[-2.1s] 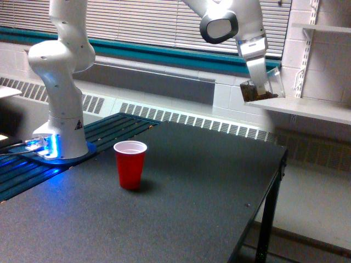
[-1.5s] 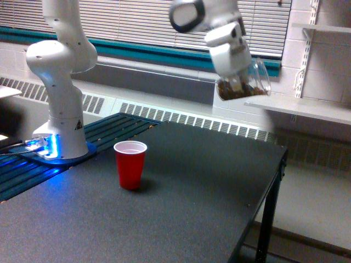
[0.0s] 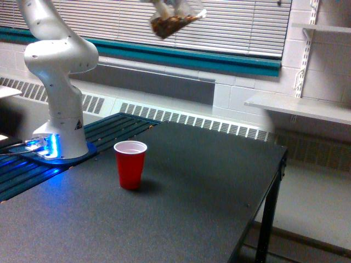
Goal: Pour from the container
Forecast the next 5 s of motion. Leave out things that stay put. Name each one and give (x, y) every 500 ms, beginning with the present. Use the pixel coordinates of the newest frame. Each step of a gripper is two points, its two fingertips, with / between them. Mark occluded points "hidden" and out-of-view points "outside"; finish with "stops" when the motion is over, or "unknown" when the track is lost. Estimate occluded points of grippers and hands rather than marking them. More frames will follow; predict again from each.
clear plastic cup: (177, 18) (155, 22) (134, 26) (126, 44) (124, 58) (119, 69) (114, 78) (113, 86) (112, 94) (112, 100) (113, 107)
gripper: (174, 20)/(176, 20) (144, 23)/(146, 23) (129, 24)/(131, 24) (124, 50)/(126, 50) (121, 63)/(123, 63) (117, 75)/(119, 75) (112, 83)/(114, 82) (110, 90)/(112, 90) (110, 97)/(112, 97) (109, 103)/(111, 103) (109, 110)/(111, 109)

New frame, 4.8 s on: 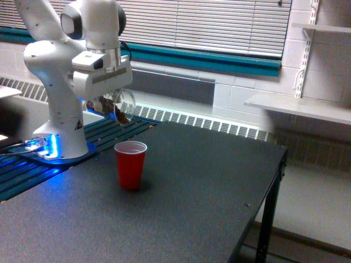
clear plastic cup: (112, 104) (115, 110) (116, 114) (113, 116) (111, 118) (112, 120) (113, 123) (115, 127) stops
gripper: (109, 107)/(110, 106) (111, 113)/(113, 112) (113, 116)/(115, 115) (110, 117)/(112, 116) (106, 118)/(108, 118) (108, 120)/(110, 119) (109, 124)/(111, 123) (110, 129)/(111, 128) (111, 131)/(113, 130) stops

